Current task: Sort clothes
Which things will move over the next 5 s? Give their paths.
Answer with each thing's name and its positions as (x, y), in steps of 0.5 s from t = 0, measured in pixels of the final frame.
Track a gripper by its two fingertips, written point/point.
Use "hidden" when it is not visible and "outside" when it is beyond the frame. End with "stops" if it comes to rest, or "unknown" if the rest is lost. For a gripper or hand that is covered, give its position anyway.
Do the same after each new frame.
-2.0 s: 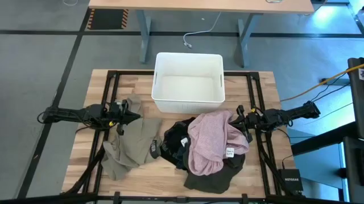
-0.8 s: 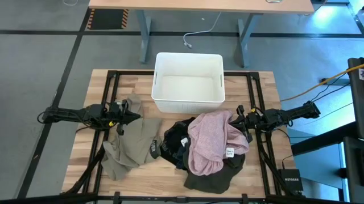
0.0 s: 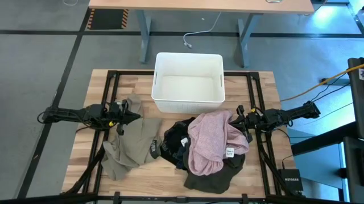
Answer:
pink towel: (215, 141) (215, 141) (215, 141) (215, 141) (215, 141) (216, 141) (218, 142) (219, 141) (220, 139) (222, 138) (217, 114)
robot's left gripper: (140, 116)/(140, 116) (140, 116)/(140, 116) (134, 107)/(134, 107) (143, 98)/(143, 98) (175, 119)/(175, 119) (190, 134)/(190, 137) (199, 134)/(198, 144) (206, 132)/(204, 141) (207, 128)/(207, 133) (211, 126)/(211, 127) (210, 85)/(210, 85)
robot's right gripper: (226, 126)/(226, 125) (226, 126)/(226, 125) (226, 126)/(226, 125) (226, 126)/(226, 125) (227, 125)/(227, 124) (230, 122)/(229, 121) (229, 125)/(229, 124) (228, 124)/(228, 123) (227, 123)/(227, 122) (228, 120)/(228, 120) (245, 109)/(244, 108)

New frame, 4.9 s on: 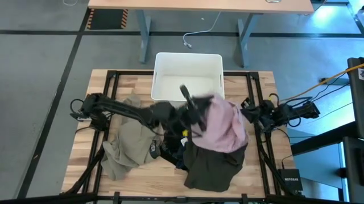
pink towel: (221, 125) (200, 69) (193, 62) (192, 72) (191, 83) (190, 87) stops
robot's left gripper: (213, 97)/(213, 97) (188, 35)/(188, 35) (192, 41)/(192, 41) (186, 58)/(188, 62) (183, 73)/(185, 81) (192, 100)/(193, 108) (182, 121)/(181, 129) (179, 120)/(178, 128) (175, 113)/(174, 121) (164, 111)/(163, 120) (164, 110)/(163, 119)
robot's right gripper: (241, 111)/(241, 110) (242, 111)/(241, 110) (239, 113)/(238, 112) (239, 113)/(238, 112) (240, 107)/(239, 107) (241, 106)/(241, 106) (216, 119)/(215, 113) (212, 137)/(211, 128) (214, 133)/(214, 123) (206, 137)/(204, 128) (208, 151)/(206, 140)

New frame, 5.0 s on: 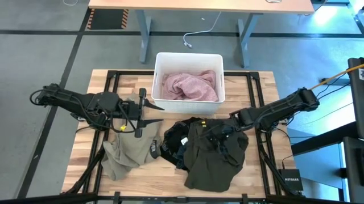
dark olive garment: (216, 155) (214, 155) (214, 154) (210, 148) (208, 122) (208, 65) (202, 76) (198, 86) (197, 83) stops
navy drawstring shorts: (192, 152) (191, 152) (191, 151) (191, 148) (192, 146) stops
robot's right gripper: (208, 151)/(206, 140) (204, 155)/(201, 144) (203, 144)/(203, 141) (199, 136)/(199, 134) (204, 104)/(205, 101) (226, 28)/(228, 26) (199, 41)/(201, 39) (193, 66)/(197, 58) (213, 95)/(217, 84) (222, 121)/(227, 111) (209, 122)/(212, 116)

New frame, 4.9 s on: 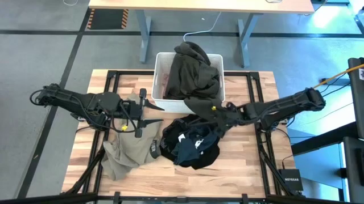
dark olive garment: (196, 82) (191, 79) (191, 77) (191, 76) (191, 77) stops
navy drawstring shorts: (194, 144) (194, 144) (194, 144) (194, 144) (194, 144) (194, 144) (194, 145) (193, 145) (192, 144) (190, 118) (191, 83)
robot's right gripper: (212, 124)/(216, 116) (203, 116)/(203, 115) (212, 58)/(212, 58) (200, 62)/(203, 59) (208, 70)/(213, 61) (209, 83)/(214, 72) (204, 133)/(204, 122) (199, 145)/(197, 135) (197, 138)/(197, 137) (194, 108)/(194, 108) (197, 62)/(198, 61)

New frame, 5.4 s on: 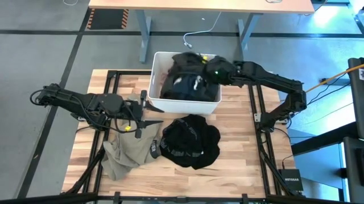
black underwear with lettered waistband: (182, 139) (182, 139) (182, 139) (183, 133) (187, 104) (190, 81) (185, 81) (181, 82) stops
black garment with white label: (191, 142) (191, 142) (191, 142) (191, 142) (191, 142) (191, 142) (191, 142) (191, 142) (191, 142) (192, 143) (194, 121)
robot's right gripper: (200, 79)/(203, 72) (197, 121)/(197, 112) (191, 136)/(191, 128) (189, 133)/(189, 133) (190, 107)/(190, 107) (196, 46)/(196, 46) (195, 74)/(198, 67) (192, 134)/(190, 125) (192, 140)/(191, 128) (193, 138)/(192, 134) (195, 130)/(195, 130)

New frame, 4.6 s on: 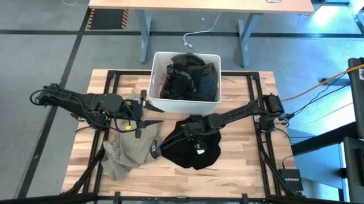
black garment with white label: (192, 143) (195, 116) (198, 88) (194, 83) (192, 89) (191, 89) (191, 89) (191, 90) (187, 90) (187, 77) (189, 75)
robot's right gripper: (194, 136)/(194, 135) (196, 125)/(196, 124) (205, 49)/(206, 48) (209, 20)/(210, 19) (198, 71)/(200, 66) (210, 100)/(213, 88) (213, 125)/(216, 115) (200, 123)/(203, 113) (182, 110)/(183, 109) (190, 54)/(190, 52) (194, 65)/(196, 61)

